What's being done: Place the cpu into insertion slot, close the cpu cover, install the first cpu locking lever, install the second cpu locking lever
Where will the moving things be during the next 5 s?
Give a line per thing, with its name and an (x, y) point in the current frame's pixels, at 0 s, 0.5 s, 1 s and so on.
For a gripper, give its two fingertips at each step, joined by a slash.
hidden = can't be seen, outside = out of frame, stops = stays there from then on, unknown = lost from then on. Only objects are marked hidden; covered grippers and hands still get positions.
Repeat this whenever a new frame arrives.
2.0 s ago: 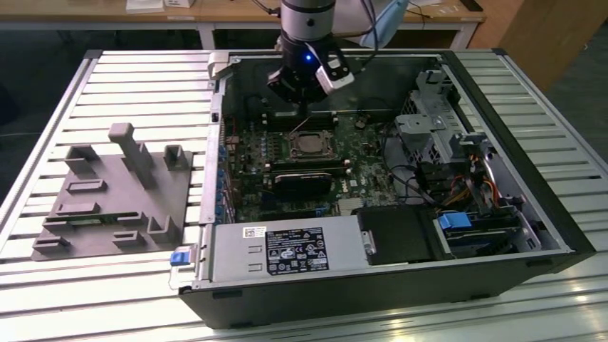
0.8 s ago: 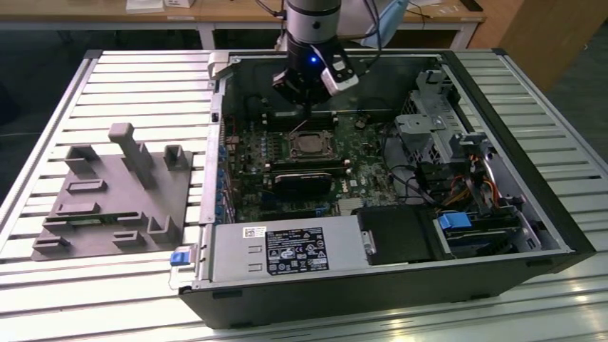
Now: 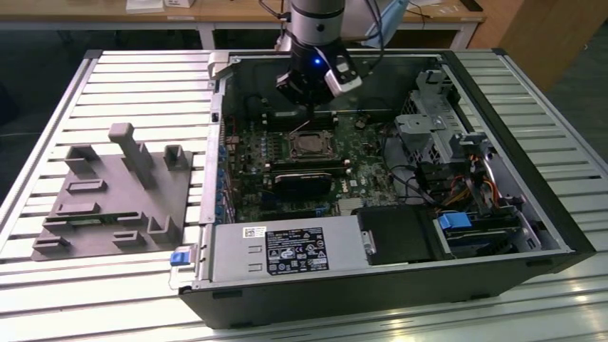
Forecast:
gripper: (309, 121)/(309, 121) (311, 122)/(310, 122) (312, 124)/(312, 124) (314, 126)/(314, 126) (314, 128)/(314, 128) stops

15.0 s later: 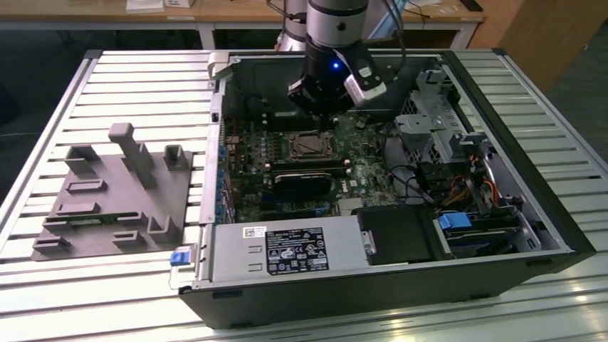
gripper: (322, 134)/(322, 134) (322, 136)/(322, 136) (322, 138)/(321, 138) (321, 142)/(321, 142) (321, 146)/(321, 146) (322, 151)/(322, 151) (321, 153)/(321, 153) (315, 155)/(315, 155) (309, 156)/(309, 156) (308, 159)/(308, 159) (307, 161)/(307, 161)

